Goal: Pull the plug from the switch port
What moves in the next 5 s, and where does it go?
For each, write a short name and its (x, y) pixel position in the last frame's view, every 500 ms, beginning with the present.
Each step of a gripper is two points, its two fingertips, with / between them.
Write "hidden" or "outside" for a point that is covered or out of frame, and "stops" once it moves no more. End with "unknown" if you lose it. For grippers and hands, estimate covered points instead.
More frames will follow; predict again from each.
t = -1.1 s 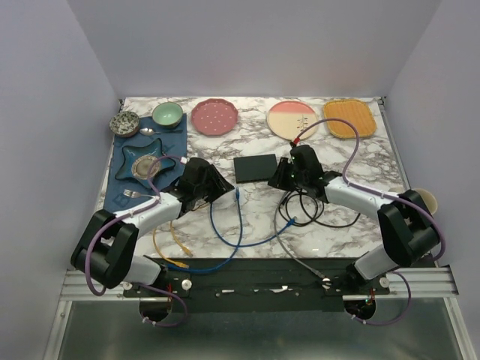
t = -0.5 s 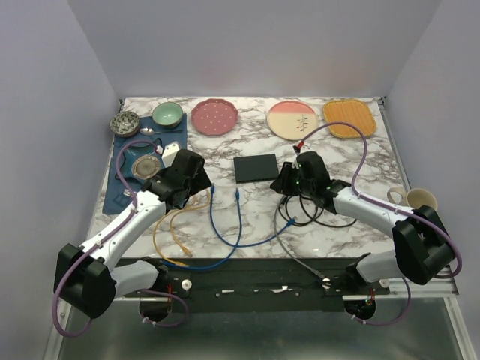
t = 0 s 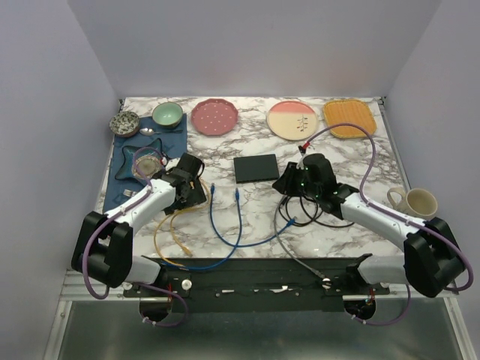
yellow cable: (175, 229) (194, 232) (208, 233) (218, 234) (230, 232) (255, 226) (259, 225) (259, 225) (262, 226) (267, 225) (271, 227)
yellow cable: (187, 220) (200, 228) (214, 231) (229, 233) (249, 228) (284, 214) (291, 211) (291, 211) (295, 212) (303, 209) (312, 210)
blue cable: (213, 240) (213, 240) (218, 241) (227, 241) (237, 240) (253, 235) (257, 234) (257, 234) (257, 235) (263, 232) (266, 233)
blue cable: (246, 225) (251, 228) (267, 232) (282, 236) (289, 236) (296, 233) (297, 232) (297, 232) (298, 235) (303, 237) (307, 237)
grey cable: (293, 237) (293, 237) (294, 236) (295, 233) (296, 232) (298, 234) (299, 234) (299, 234) (300, 235) (306, 237) (314, 241)
coiled black cable: (311, 209) (311, 209) (311, 209) (311, 209) (311, 209) (313, 209) (313, 209) (313, 209) (315, 209) (322, 210) (332, 216)
robot's left gripper: (175, 211)/(197, 203) (213, 219)/(235, 215) (235, 218)/(256, 220) (255, 221)/(262, 223) (278, 206)/(282, 207) (319, 199)/(322, 200) (268, 165)/(289, 163) (220, 185)/(240, 176) (214, 200)/(233, 191) stops
robot's right gripper: (274, 185)/(278, 185) (277, 182)/(282, 182) (279, 181)/(284, 182) (286, 179)/(291, 180) (302, 161)/(308, 161) (310, 155)/(317, 155) (309, 163)/(315, 164) (272, 202)/(275, 201) (269, 207)/(272, 207) (291, 189)/(292, 190) (310, 194)/(313, 195)

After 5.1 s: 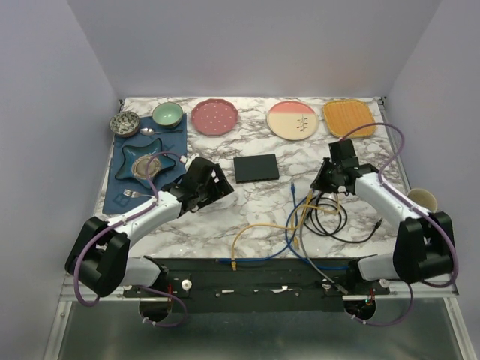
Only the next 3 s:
black network switch: (256, 168) (256, 168) (254, 170) (247, 178) (239, 190) stops
robot's left gripper: (213, 199)/(232, 189) (221, 186)/(228, 181) (232, 180)/(233, 180) (224, 188)/(224, 187) (215, 195)/(216, 194) (203, 183)/(218, 173) (193, 174)/(213, 164)
robot's right gripper: (313, 186)/(315, 187) (292, 164)/(292, 164) (275, 163)/(275, 163) (264, 170)/(264, 170) (260, 186)/(260, 186) (262, 183)/(267, 184) (276, 165)/(299, 166)

